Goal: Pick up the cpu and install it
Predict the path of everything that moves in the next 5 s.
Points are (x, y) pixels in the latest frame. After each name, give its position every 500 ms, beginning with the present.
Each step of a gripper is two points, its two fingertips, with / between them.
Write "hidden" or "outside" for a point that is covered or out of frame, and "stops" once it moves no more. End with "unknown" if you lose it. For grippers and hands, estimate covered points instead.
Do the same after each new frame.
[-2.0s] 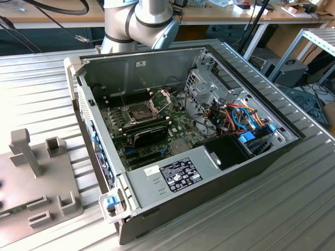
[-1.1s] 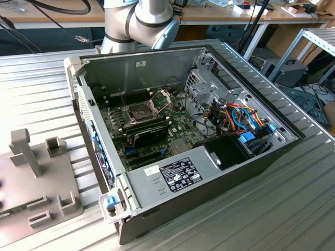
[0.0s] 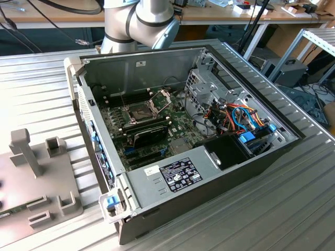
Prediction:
gripper: outside outside outside outside outside (2, 139)/outside (7, 138)/outside (12, 137)/outside stops

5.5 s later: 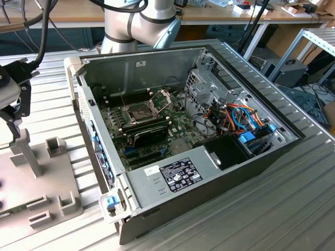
silver and green CPU chip: (0, 137) (0, 136) (2, 136) (5, 135) (8, 135) (11, 134) (14, 133) (16, 133) stops
gripper: (17, 135)/outside (20, 135)/outside (23, 134)/outside (25, 134)/outside (27, 133)/outside (30, 132)/outside (33, 132)/(1, 140) (34, 131)/(3, 140) stops

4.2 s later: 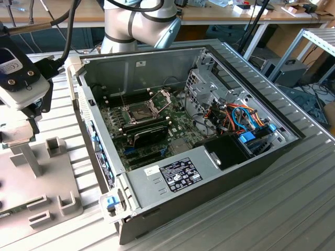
silver and green CPU chip: (17, 132) (17, 132) (17, 132) (16, 131) (18, 131) (19, 131) (22, 130) (25, 129) (28, 129) (32, 128) (36, 127)
gripper: (36, 131)/(4, 139) (36, 131)/(4, 139) (35, 130)/(4, 138) (35, 129)/(4, 138) (36, 129)/(4, 137) (38, 129)/(7, 137) (40, 128)/(9, 136) (43, 127)/(13, 135) (46, 127)/(15, 135) (48, 126)/(18, 134) (52, 125)/(22, 133)

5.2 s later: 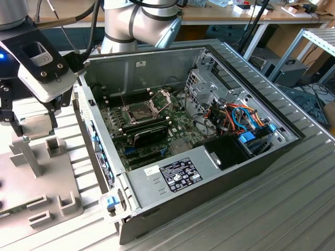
silver and green CPU chip: (37, 127) (40, 126) (43, 125) (45, 125) (47, 125) (48, 125) (49, 124) (50, 124) (51, 124) (53, 124) (55, 123)
gripper: (53, 125)/(23, 133) (56, 124)/(27, 132) (59, 124)/(30, 131) (60, 124)/(32, 131) (62, 123)/(33, 130) (63, 123)/(35, 130) (64, 123)/(36, 130) (66, 122)/(37, 130) (67, 122)/(38, 129) (68, 122)/(40, 129) (70, 121)/(42, 128)

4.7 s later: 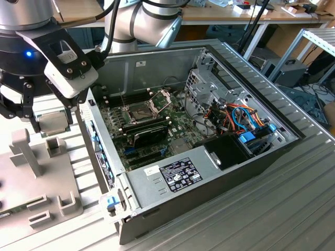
silver and green CPU chip: (53, 123) (55, 123) (57, 123) (58, 122) (59, 122) (60, 122) (61, 121) (62, 121) (62, 121) stops
gripper: (69, 122)/(41, 129) (70, 121)/(43, 128) (72, 121)/(45, 128) (73, 120)/(46, 128) (75, 120)/(47, 127) (76, 120)/(49, 127) (76, 120)/(49, 127) stops

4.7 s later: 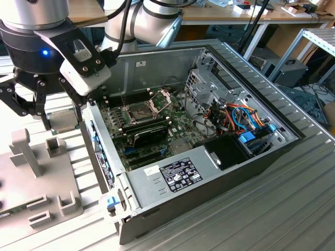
silver and green CPU chip: (63, 121) (65, 120) (67, 120) (69, 120) (71, 119) (73, 119) (73, 118) (73, 118) (73, 117) stops
gripper: (78, 119)/(51, 126) (79, 119)/(52, 126) (79, 119)/(52, 126) (81, 119)/(55, 126) (85, 118)/(59, 124) (87, 117)/(61, 124) (87, 117)/(61, 124) (87, 116)/(61, 123) (87, 115)/(61, 121) stops

